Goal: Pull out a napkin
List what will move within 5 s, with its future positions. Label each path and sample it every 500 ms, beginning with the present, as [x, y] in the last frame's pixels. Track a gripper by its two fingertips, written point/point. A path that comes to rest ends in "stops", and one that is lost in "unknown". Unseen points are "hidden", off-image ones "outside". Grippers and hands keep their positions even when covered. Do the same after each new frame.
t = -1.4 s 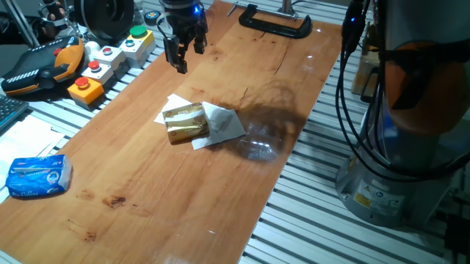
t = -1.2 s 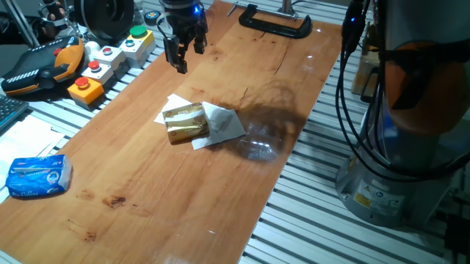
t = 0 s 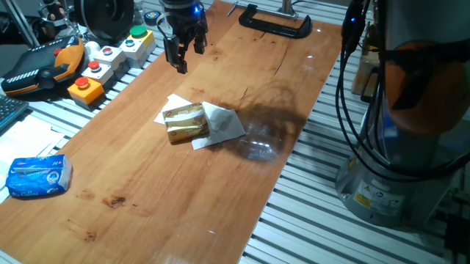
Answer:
gripper: [182, 71]/[200, 53] [182, 71]/[200, 53] [182, 71]/[200, 53] [182, 71]/[200, 53] [188, 72]/[197, 56] [192, 67]/[194, 63] stops

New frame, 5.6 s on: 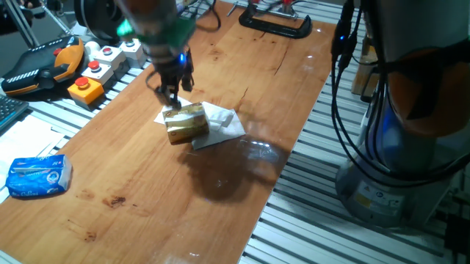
white paper napkin: [184, 116] [184, 116] [185, 116] [185, 117] [185, 117] [185, 116] [184, 116] [184, 114] [181, 110] [173, 104] [176, 96]
gripper: [178, 105]/[187, 91] [175, 117]/[185, 100] [173, 123]/[182, 106] [172, 125]/[181, 108] [173, 124]/[181, 107] [173, 122]/[179, 109] [175, 117]/[176, 115] [170, 113]/[170, 113] [166, 104]/[166, 104] [159, 96]/[159, 96] [159, 82]/[159, 82]

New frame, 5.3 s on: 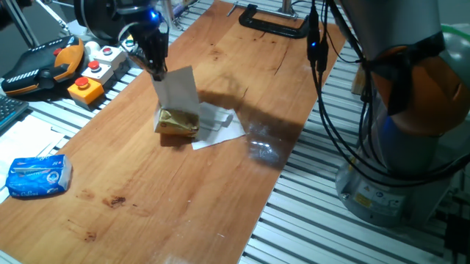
white paper napkin: [177, 91] [175, 93] [175, 100] [175, 106] [178, 109] [185, 125] [188, 129] [183, 122] [180, 124] [177, 126] [174, 128]
gripper: [160, 78]/[160, 78] [161, 76]/[161, 76] [161, 91]/[161, 91] [162, 99]/[162, 99] [166, 104]/[166, 104] [168, 112]/[171, 110] [159, 115]/[176, 107] [154, 113]/[177, 101] [153, 115]/[175, 98] [152, 116]/[174, 97] [158, 114]/[170, 104]

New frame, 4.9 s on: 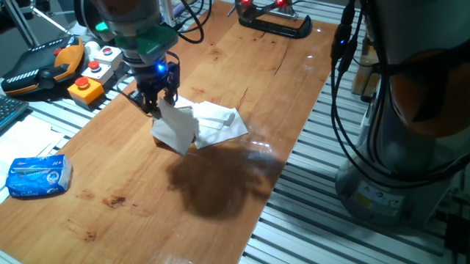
white paper napkin: [174, 128] [175, 126] [176, 123] [177, 119] [176, 118] [177, 118] [178, 117] [177, 134] [176, 147] stops
gripper: [156, 115]/[171, 103] [162, 112]/[166, 108] [155, 118]/[171, 103] [151, 118]/[173, 95] [149, 117]/[171, 92] [149, 117]/[171, 92] [149, 116]/[171, 90] [149, 114]/[172, 88] [148, 119]/[173, 96] [155, 113]/[175, 97] [165, 109]/[172, 103]

